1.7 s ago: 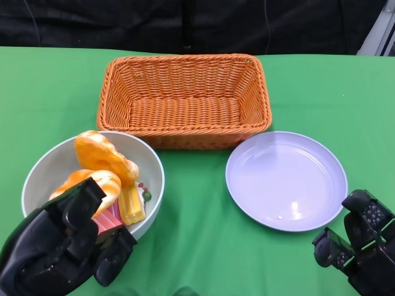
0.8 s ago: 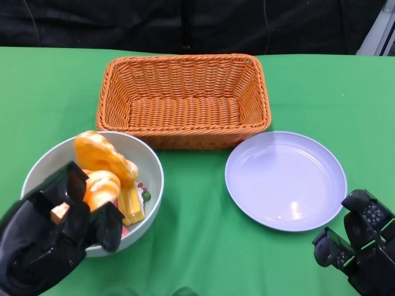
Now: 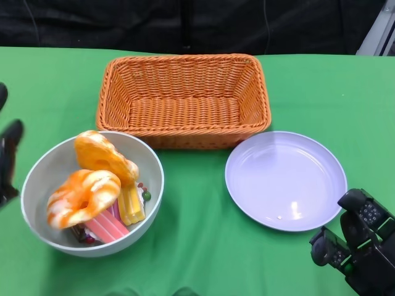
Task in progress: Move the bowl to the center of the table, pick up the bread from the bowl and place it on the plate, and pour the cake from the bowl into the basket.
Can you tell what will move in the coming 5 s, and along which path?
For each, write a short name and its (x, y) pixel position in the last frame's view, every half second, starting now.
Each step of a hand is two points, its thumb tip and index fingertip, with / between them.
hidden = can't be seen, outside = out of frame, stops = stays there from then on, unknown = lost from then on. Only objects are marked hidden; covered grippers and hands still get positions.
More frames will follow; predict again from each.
pale gray-green bowl: (93, 194) (93, 194) (93, 194) (93, 194) (95, 194) (107, 194) (119, 194) (134, 195) (144, 195) (150, 196) (161, 198)
ring-shaped bread with orange patches: (106, 160) (106, 160) (106, 160) (106, 160) (108, 160) (120, 160) (133, 160) (150, 161) (160, 163) (166, 164) (179, 166)
ring-shaped bread with orange stripes: (84, 199) (84, 199) (84, 199) (84, 199) (86, 198) (98, 198) (109, 197) (124, 197) (133, 197) (139, 198) (148, 198)
yellow cake slice: (133, 202) (133, 202) (133, 202) (133, 202) (135, 202) (146, 203) (156, 205) (169, 208) (176, 210) (181, 211) (189, 214)
salmon-pink cake slice: (104, 226) (104, 226) (104, 226) (104, 226) (106, 226) (117, 227) (127, 227) (140, 230) (147, 232) (152, 234) (159, 236)
violet-pink cake slice: (113, 208) (113, 208) (113, 208) (113, 208) (115, 209) (125, 210) (134, 211) (147, 213) (155, 215) (159, 217) (168, 219)
chocolate cake slice: (82, 222) (82, 222) (82, 222) (82, 222) (84, 222) (94, 221) (105, 220) (118, 220) (125, 219) (130, 219) (139, 219)
left robot hand: (19, 121)/(3, 85) (25, 129)/(14, 109) (29, 136)/(21, 134) (28, 141)/(17, 152) (32, 144)/(20, 162) (51, 145)/(38, 160) (69, 146)/(57, 158) (88, 144)/(76, 154) (99, 143)/(87, 151) (106, 143)/(95, 150) (119, 144)/(111, 146)

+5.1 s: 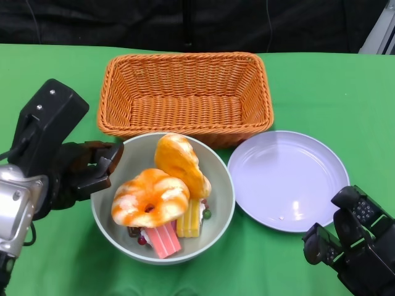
pale gray-green bowl: (163, 199) (164, 199) (166, 200) (169, 201) (175, 203) (181, 205) (187, 207) stops
ring-shaped bread with orange patches: (181, 166) (183, 167) (184, 168) (189, 169) (197, 170) (200, 173) (206, 175) stops
ring-shaped bread with orange stripes: (151, 199) (151, 199) (152, 199) (156, 201) (162, 203) (167, 205) (172, 207) stops
yellow cake slice: (191, 215) (193, 216) (195, 217) (198, 218) (204, 222) (208, 225) (212, 226) stops
salmon-pink cake slice: (160, 237) (162, 237) (163, 237) (166, 237) (171, 241) (176, 244) (179, 245) stops
violet-pink cake slice: (170, 220) (172, 220) (174, 221) (177, 222) (182, 225) (187, 228) (189, 229) stops
chocolate cake slice: (141, 219) (144, 219) (146, 220) (149, 220) (155, 222) (159, 223) (161, 223) stops
left robot hand: (122, 144)/(115, 145) (122, 150)/(117, 145) (123, 156)/(120, 146) (126, 160)/(124, 145) (130, 158)/(131, 144) (133, 158)/(135, 143) (137, 156)/(139, 139) (138, 157)/(141, 140) (139, 158)/(141, 141) (139, 160)/(141, 142) (141, 161)/(143, 144)
right robot hand: (311, 262)/(333, 201) (273, 250)/(276, 192) (234, 238)/(220, 183) (195, 228)/(166, 174) (181, 218)/(153, 165) (180, 205)/(153, 155) (186, 190)/(161, 141) (204, 171)/(183, 120) (214, 167)/(195, 115) (214, 175)/(197, 121) (197, 198)/(180, 149)

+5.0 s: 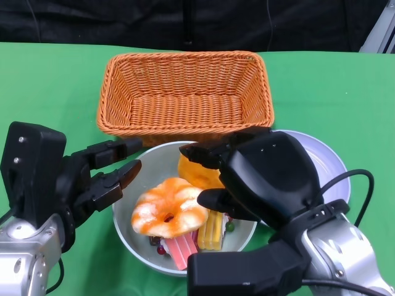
ring-shaped bread with orange stripes: (170, 208) (170, 208) (169, 208) (171, 208) (171, 208) (172, 208) (171, 208) (171, 207) (175, 202) (177, 205) (176, 208)
salmon-pink cake slice: (180, 248) (180, 247) (180, 247) (180, 247) (181, 247) (181, 247) (181, 247) (180, 247) (185, 240) (189, 243) (188, 247)
right robot hand: (197, 198)/(180, 149) (199, 187)/(182, 142) (199, 185)/(183, 141) (197, 204)/(179, 162) (203, 208)/(186, 168) (208, 204)/(192, 166) (212, 196)/(195, 156) (218, 192)/(201, 150) (223, 191)/(207, 150) (218, 195)/(201, 153) (215, 203)/(197, 160)

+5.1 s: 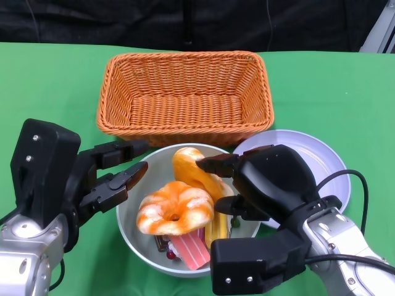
ring-shaped bread with orange patches: (199, 178) (198, 178) (197, 179) (199, 176) (194, 172) (192, 181) (220, 165) (264, 142) (293, 135) (294, 145) (282, 153)
ring-shaped bread with orange stripes: (175, 208) (175, 202) (175, 198) (182, 205) (195, 218) (198, 211) stops
salmon-pink cake slice: (188, 247) (190, 242) (191, 241) (194, 246) (199, 247) stops
right robot hand: (214, 205)/(196, 162) (211, 195)/(193, 167) (210, 188)/(196, 177) (215, 192)/(209, 188) (215, 186)/(210, 186) (216, 181)/(210, 181) (241, 159)/(234, 159) (286, 132)/(276, 131) (317, 123)/(306, 121) (317, 134)/(308, 132) (304, 143)/(297, 140)

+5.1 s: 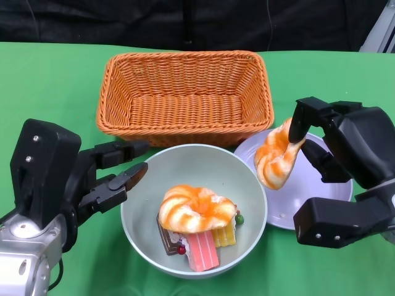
ring-shaped bread with orange patches: (279, 154) (279, 164) (273, 166) (267, 161) stops
right robot hand: (302, 144)/(294, 141) (301, 152)/(293, 152) (300, 157)/(293, 161) (298, 159)/(291, 163) (286, 159)/(275, 162) (269, 161)/(254, 167) (252, 177)/(238, 187) (228, 213)/(205, 204) (225, 242)/(195, 206) (228, 240)/(199, 205) (227, 233)/(199, 199)

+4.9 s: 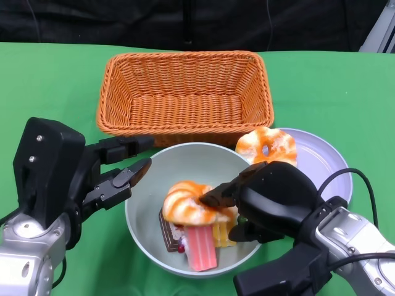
pale gray-green bowl: (197, 210) (197, 210) (196, 211) (194, 213) (194, 213) (194, 213) (194, 213) (194, 213) (193, 213) (192, 214) (190, 215)
ring-shaped bread with orange stripes: (200, 203) (197, 202) (195, 205) (192, 211) (183, 199) (207, 161) (271, 133) (312, 142) (299, 156) (282, 158) (275, 153)
left robot hand: (151, 158)/(154, 141) (141, 151)/(150, 140) (136, 149)/(148, 140) (136, 150)/(147, 141) (135, 149)/(147, 142) (134, 150)/(147, 142) (133, 151)/(145, 143) stops
right robot hand: (229, 235)/(199, 199) (221, 227)/(195, 198) (217, 223)/(196, 201) (216, 220)/(200, 207) (211, 205)/(196, 195) (241, 168)/(224, 155) (301, 140)/(286, 127) (335, 149)/(324, 138) (316, 167)/(308, 159) (289, 172)/(279, 166) (267, 191)/(252, 152)

